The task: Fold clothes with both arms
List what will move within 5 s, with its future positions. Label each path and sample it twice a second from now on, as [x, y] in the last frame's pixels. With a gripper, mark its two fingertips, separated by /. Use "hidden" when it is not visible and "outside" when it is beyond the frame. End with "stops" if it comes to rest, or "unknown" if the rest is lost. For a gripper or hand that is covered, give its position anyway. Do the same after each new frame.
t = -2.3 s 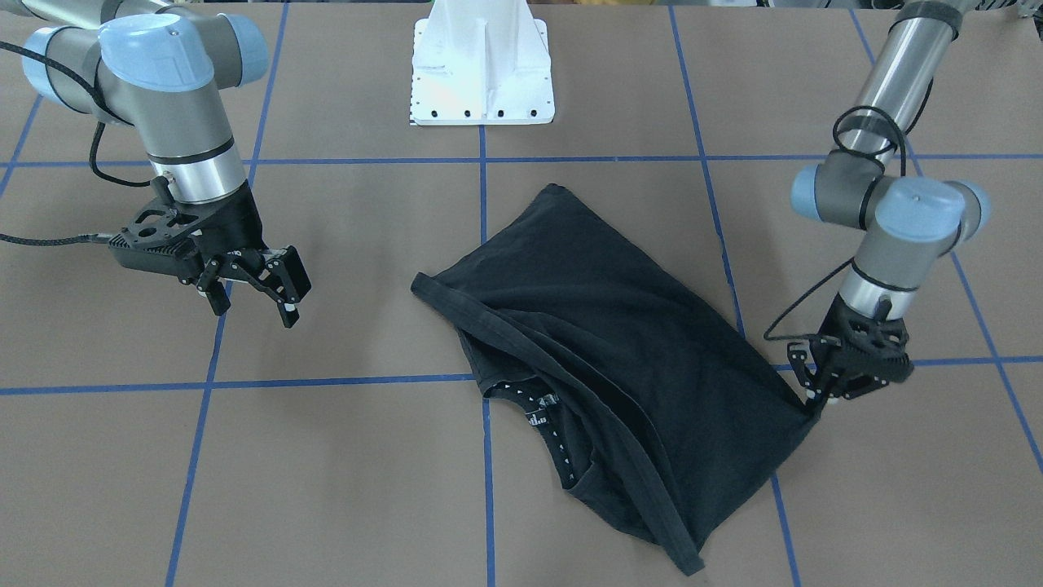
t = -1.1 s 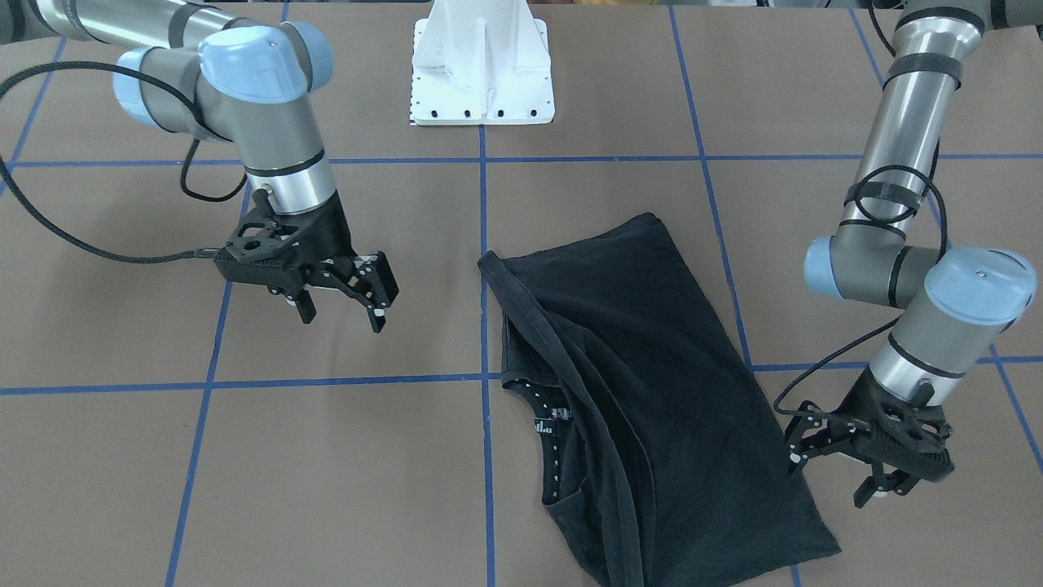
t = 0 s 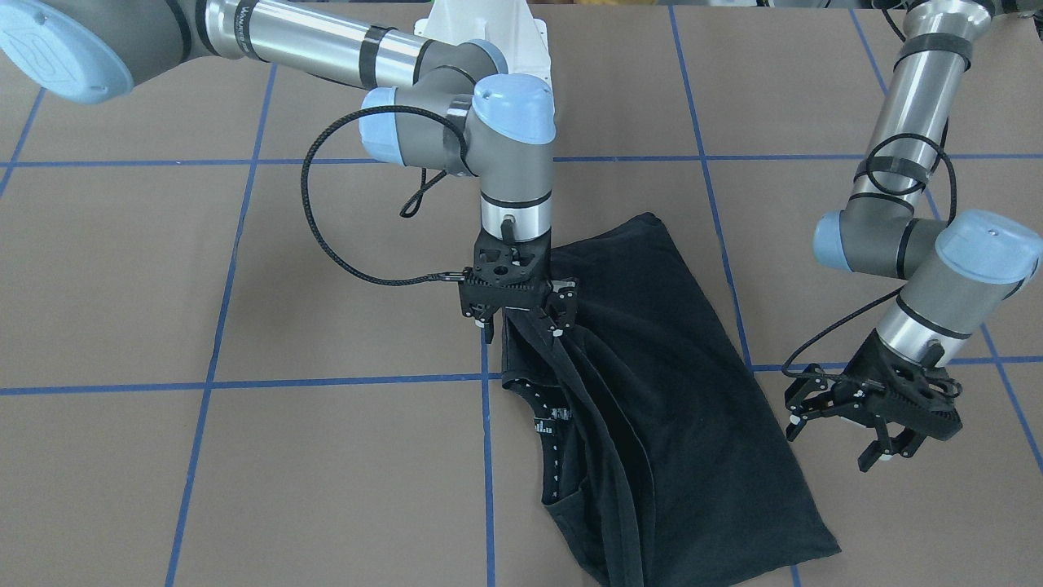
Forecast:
robot's right gripper: [549, 347]/[491, 340] [594, 368]/[544, 359] [587, 387]/[556, 381] [593, 388]/[562, 383] [597, 380]/[568, 381] [588, 381]/[566, 383] [575, 391]/[575, 391] [565, 399]/[564, 399] [512, 397]/[512, 397] [538, 394]/[501, 398] [585, 391]/[524, 392]

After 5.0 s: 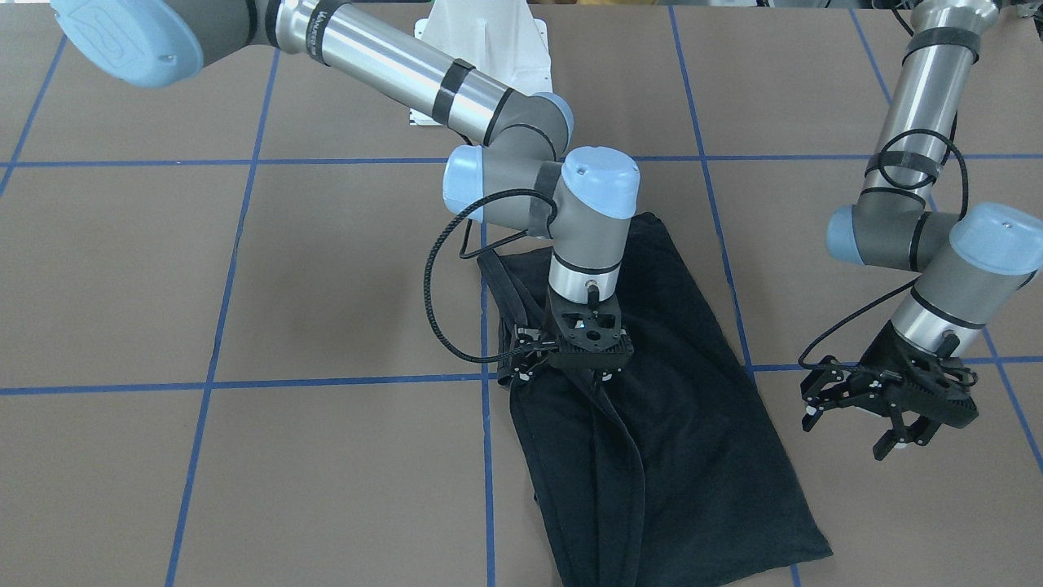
robot's left gripper: [872, 455]/[806, 428] [875, 452]/[810, 426] [881, 448]/[816, 422] [884, 444]/[819, 418] [883, 441]/[818, 415] [880, 439]/[816, 413] [878, 438]/[813, 412] [861, 428]/[798, 404] [794, 363]/[740, 340] [707, 283]/[663, 265] [677, 240]/[636, 226]
robot's right gripper: [590, 390]/[529, 391] [612, 381]/[567, 380] [611, 387]/[582, 387] [598, 390]/[598, 390] [589, 403]/[589, 403] [515, 399]/[514, 399] [492, 387]/[491, 388] [502, 394]/[460, 397] [519, 365]/[457, 364] [521, 323]/[461, 320] [511, 321]/[451, 319]

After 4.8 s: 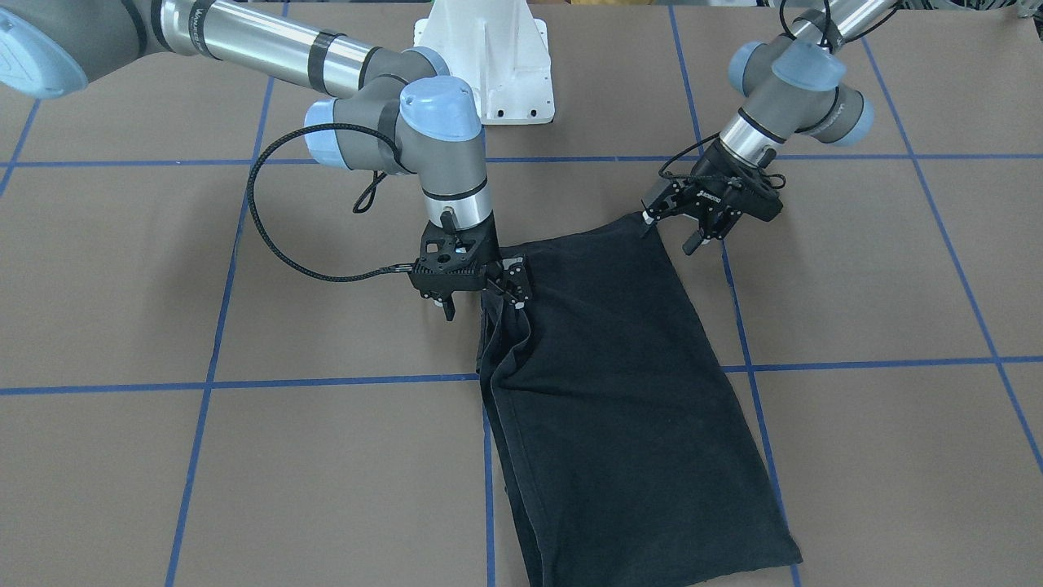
black T-shirt: [627, 414] [627, 414] [627, 414] [627, 414] [627, 414] [627, 413] [626, 413] [625, 411] [624, 410] [591, 388] [528, 347]
robot's left gripper: [682, 252]/[640, 236] [670, 239]/[630, 228] [657, 241]/[625, 234] [648, 239]/[625, 233] [634, 234]/[632, 234] [633, 232]/[631, 232] [632, 230]/[631, 229] [633, 229]/[631, 228] [630, 228]/[629, 228] [622, 220]/[620, 219] [618, 210]/[616, 209]
robot's right gripper: [513, 320]/[454, 318] [510, 322]/[451, 320] [509, 322]/[450, 321] [508, 322]/[449, 320] [508, 324]/[452, 319] [518, 331]/[465, 321] [531, 334]/[481, 322] [524, 331]/[502, 326] [515, 326]/[512, 325] [489, 289]/[486, 289] [456, 211]/[452, 211]

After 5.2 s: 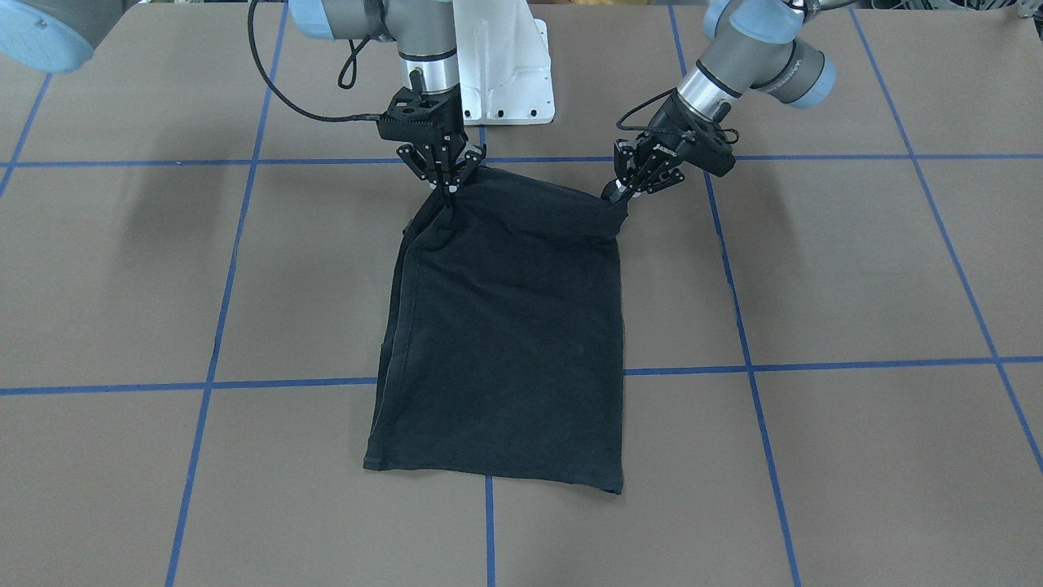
black T-shirt: [505, 333] [503, 329] [502, 328] [502, 328] [499, 354] [496, 380] [493, 402] [488, 412] [483, 420] [480, 423] [477, 426]
robot's left gripper: [615, 206]/[613, 205] [597, 183]/[596, 182] [578, 154]/[576, 153] [567, 163]/[565, 162] [564, 228]/[562, 227] [570, 332]/[568, 332] [598, 399]/[596, 399] [599, 429]/[596, 429] [600, 439]/[596, 439] [630, 425]/[570, 417] [688, 409]/[622, 389]
robot's right gripper: [449, 206]/[445, 205] [441, 206]/[438, 205] [439, 210]/[436, 210] [434, 225]/[430, 224] [423, 251]/[419, 250] [432, 314]/[428, 313] [427, 389]/[423, 387] [427, 424]/[423, 423] [407, 445]/[402, 442] [434, 453]/[397, 439] [501, 406]/[437, 389]

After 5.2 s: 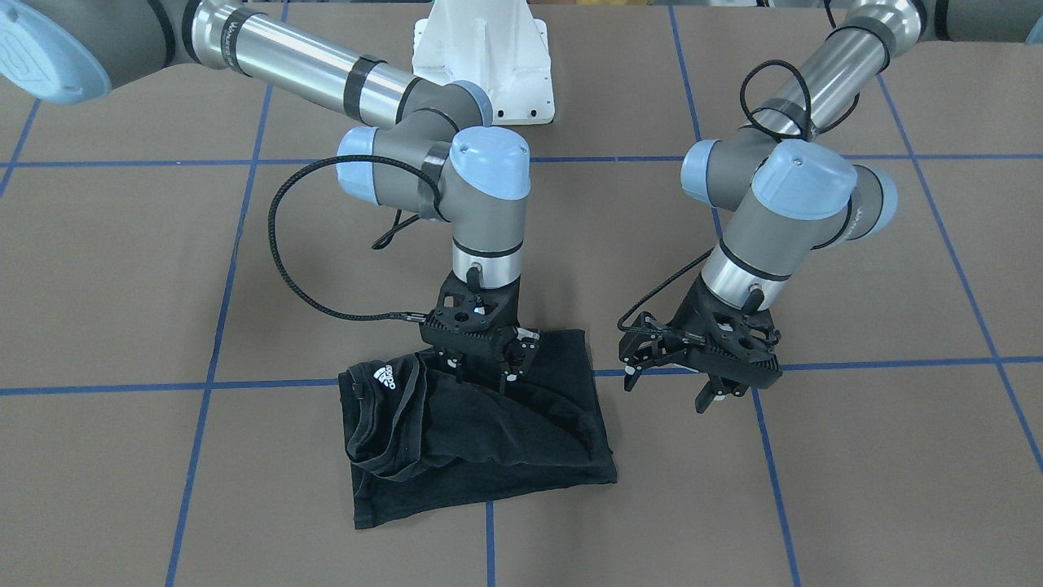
robot's left gripper: [695, 407]/[630, 387] [697, 406]/[632, 385] [699, 403]/[634, 382] [708, 386]/[643, 364] [712, 376]/[648, 354] [716, 369]/[651, 347] [767, 328]/[698, 307] [917, 313]/[837, 291] outside/[977, 265] outside/[1041, 225] outside
robot's right gripper: [506, 389]/[457, 378] [481, 371]/[481, 371] [456, 399]/[456, 399] [439, 469]/[439, 469] [429, 541]/[429, 541] [403, 570]/[388, 565] [332, 543]/[265, 530] [168, 393]/[86, 390] outside outside outside

